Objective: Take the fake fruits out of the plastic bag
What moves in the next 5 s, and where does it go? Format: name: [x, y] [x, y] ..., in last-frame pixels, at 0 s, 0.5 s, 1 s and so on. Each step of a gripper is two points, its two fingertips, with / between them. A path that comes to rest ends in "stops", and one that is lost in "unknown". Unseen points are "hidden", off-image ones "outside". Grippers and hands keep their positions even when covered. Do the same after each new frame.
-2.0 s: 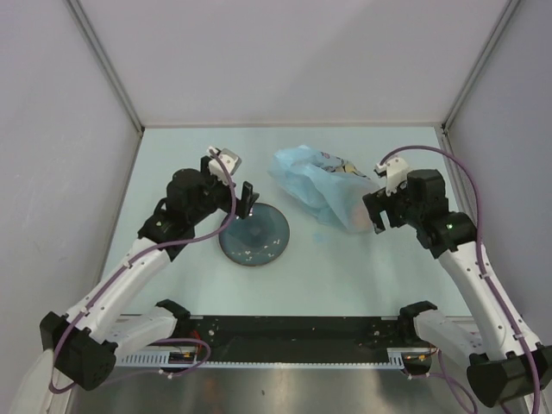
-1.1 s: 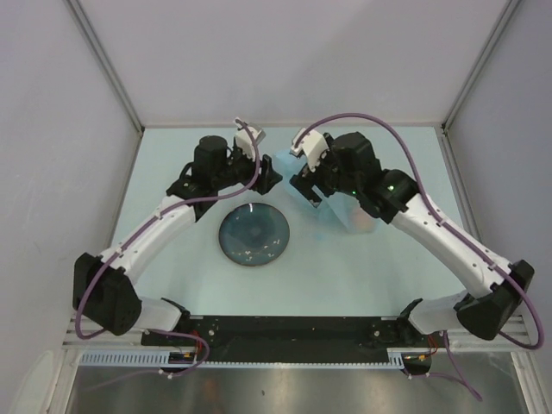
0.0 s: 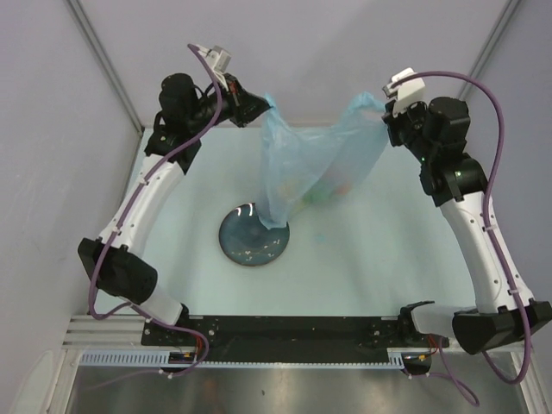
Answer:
light blue plastic bag: [321, 162] [328, 148] [333, 127] [335, 156] [329, 176] [325, 178] [321, 177] [321, 175] [324, 173] [328, 165] [328, 165]
green toy watermelon: [317, 192] [333, 186] [331, 155] [328, 156] hidden hidden hidden [334, 174] [333, 174] [331, 171] [331, 170]
fake peach: [342, 186] [357, 183] [356, 150] hidden hidden hidden hidden [358, 179] [356, 178] [351, 174] hidden
yellow fake banana: [292, 197] [312, 194] [316, 166] hidden hidden hidden hidden hidden hidden [314, 163] [314, 164]
fake orange: hidden [343, 198] hidden hidden hidden hidden hidden [349, 166] hidden hidden hidden
robot's left gripper: [271, 102]/[271, 102] [281, 74]/[281, 74] [282, 58]/[282, 58] [288, 177]/[288, 177] [281, 184]/[281, 184] [276, 198]/[276, 198] [272, 197]/[272, 197] [283, 194]/[283, 194] [289, 181]/[289, 181] [289, 171]/[289, 171] [285, 169]/[285, 169]
robot's right gripper: [386, 113]/[386, 113] [372, 105]/[372, 105] [397, 64]/[397, 64] [392, 208]/[412, 206] [366, 182]/[382, 174] [318, 199]/[320, 197] [326, 192]/[329, 191] [352, 164]/[372, 159] [339, 174]/[361, 166] [323, 165]/[347, 157] [325, 171]/[343, 165]

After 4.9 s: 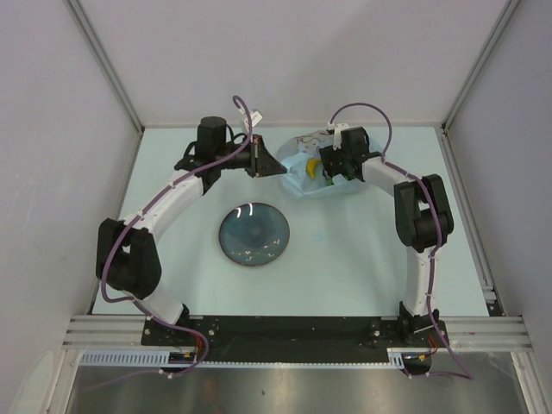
green toy watermelon: [332, 172] [323, 165] [298, 203] [273, 228] [262, 239] stops
robot's left gripper: [286, 170]/[286, 170] [278, 164]/[282, 165] [213, 102]/[232, 100] [133, 48]/[154, 49] [96, 32]/[87, 14] [88, 27]/[65, 4] [85, 25]/[61, 2] [130, 59]/[136, 49] [253, 187]/[268, 197] [289, 181]/[307, 195] [309, 168]/[313, 170]
robot's right gripper: [326, 173]/[344, 167] [307, 162]/[325, 146] [263, 231]/[269, 208] [251, 240]/[259, 222] [240, 229]/[253, 206] [232, 232]/[246, 208] [233, 232]/[247, 210] [234, 216]/[247, 191] [328, 158]/[354, 144] [351, 175]/[373, 170] [351, 169]/[374, 165]

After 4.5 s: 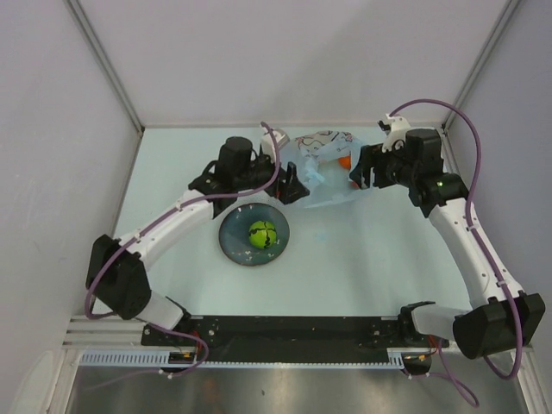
green toy watermelon: [262, 235] [263, 235] [264, 236] [264, 236] [264, 236] [264, 236] [264, 236] [264, 236] [263, 236] [256, 231] [252, 226]
fake peach: [360, 178] hidden hidden hidden [354, 187] [354, 184] [345, 180] [321, 191] [288, 235] [274, 243] [271, 239]
robot's left gripper: [291, 177]/[309, 191] [310, 170]/[311, 170] [287, 166]/[287, 166] [278, 190]/[278, 190] [285, 192]/[285, 192] [294, 188]/[294, 188] [293, 185]/[293, 185] [292, 182]/[292, 182] [281, 160]/[281, 160] [271, 170]/[271, 170] [269, 172]/[269, 172]
robot's right gripper: [351, 175]/[373, 169] [351, 169]/[374, 164] [319, 178]/[336, 170] [317, 227]/[329, 220] [356, 191]/[375, 187] [350, 192]/[375, 184] [338, 187]/[353, 178] [323, 204]/[335, 189] [299, 254]/[303, 237] [281, 254]/[285, 237] [278, 250]/[284, 225]

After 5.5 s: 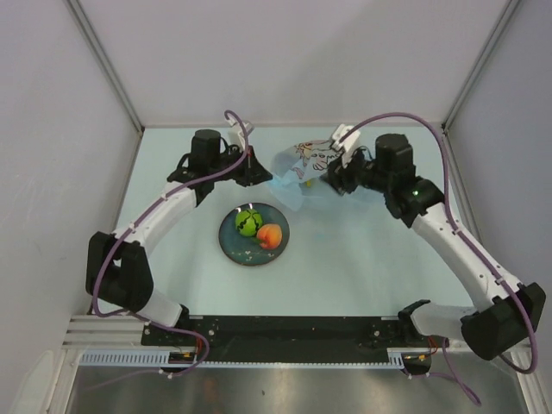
yellow fake banana: [313, 170] [313, 170] [312, 170] [312, 169] [319, 171] [323, 170] [315, 177] [292, 209] [250, 233] [220, 235] [226, 234]
robot's left gripper: [272, 176]/[272, 176] [273, 178]/[273, 178] [272, 193]/[272, 193] [286, 191]/[286, 191] [287, 191]/[287, 191] [289, 179]/[289, 179] [291, 160]/[291, 160] [288, 160]/[288, 160] [277, 165]/[277, 165] [271, 171]/[271, 171] [270, 173]/[270, 173]
robot's right gripper: [319, 178]/[326, 168] [329, 197]/[329, 197] [320, 184]/[332, 179] [301, 173]/[315, 173] [307, 174]/[313, 173] [320, 183]/[325, 179] [322, 198]/[325, 191] [305, 252]/[305, 243] [258, 268]/[260, 261] [230, 257]/[233, 250] [231, 253]/[235, 247]

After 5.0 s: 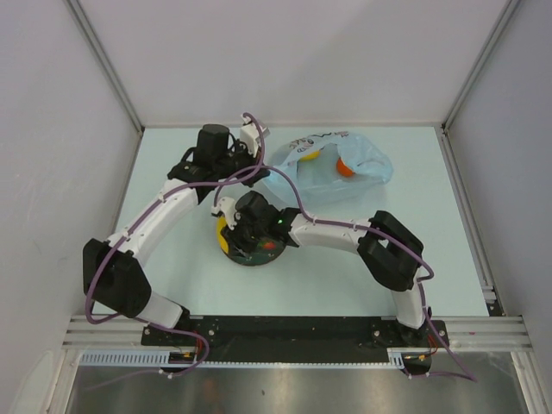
light blue plastic bag: [329, 168] [329, 168] [330, 168] [330, 170] [327, 179] [322, 183] [316, 177] [310, 173] [320, 169] [329, 183] [316, 175]
fake orange: [346, 166] [346, 166] [346, 166] [346, 166] hidden hidden hidden hidden [330, 166] hidden hidden
robot's left gripper: [270, 173]/[270, 173] [272, 174]/[272, 174] [276, 171]/[276, 171] [280, 162]/[280, 162] [279, 193]/[279, 193] [280, 185]/[280, 185] [285, 176]/[285, 176] [286, 176]/[286, 176] [279, 178]/[279, 178] [289, 186]/[289, 186] [259, 184]/[259, 184]
robot's right gripper: [231, 253]/[235, 246] [230, 254]/[238, 241] [241, 252]/[247, 236] [322, 149]/[322, 149] [333, 225]/[333, 225] [317, 185]/[324, 182] [283, 179]/[301, 175] [278, 171]/[288, 168] [333, 189]/[349, 185] [316, 207]/[328, 198] [295, 182]/[313, 174]

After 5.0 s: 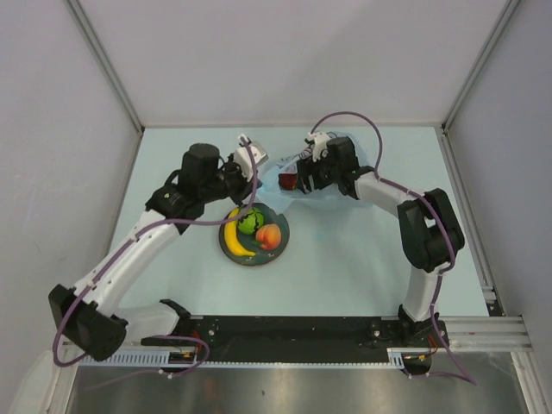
light blue plastic bag: [316, 175] [311, 170] [310, 167] [313, 165] [313, 159] [316, 156] [318, 156] [320, 155] [332, 153] [323, 167] [313, 170]
green toy watermelon: [250, 220] [250, 220] [250, 220] [250, 220] [250, 220] [249, 221] [241, 229] stops
dark red fake apple: [288, 180] [288, 179] [297, 172] [303, 172] [286, 205] [274, 209] [263, 216] stops
fake orange: hidden hidden hidden hidden hidden [344, 171] [341, 167] [342, 168] hidden [336, 208] [343, 213]
yellow fake lemon: hidden hidden hidden [298, 161] hidden hidden [312, 160] [315, 160] hidden [314, 201] [314, 209]
robot's left gripper: [262, 183]/[262, 183] [261, 184]/[261, 184] [265, 179]/[265, 179] [275, 166]/[275, 166] [294, 128]/[294, 128] [295, 126]/[295, 126] [298, 131]/[298, 131] [301, 133]/[301, 133] [316, 125]/[316, 125] [301, 128]/[301, 128] [308, 121]/[308, 121]
robot's right gripper: [297, 185]/[314, 176] [275, 181]/[295, 171] [282, 176]/[296, 169] [309, 181]/[322, 168] [286, 219]/[292, 200] [273, 216]/[283, 204] [263, 225]/[273, 213] [263, 222]/[276, 207] [288, 207]/[300, 192] [297, 183]/[308, 164] [315, 144]/[326, 132]

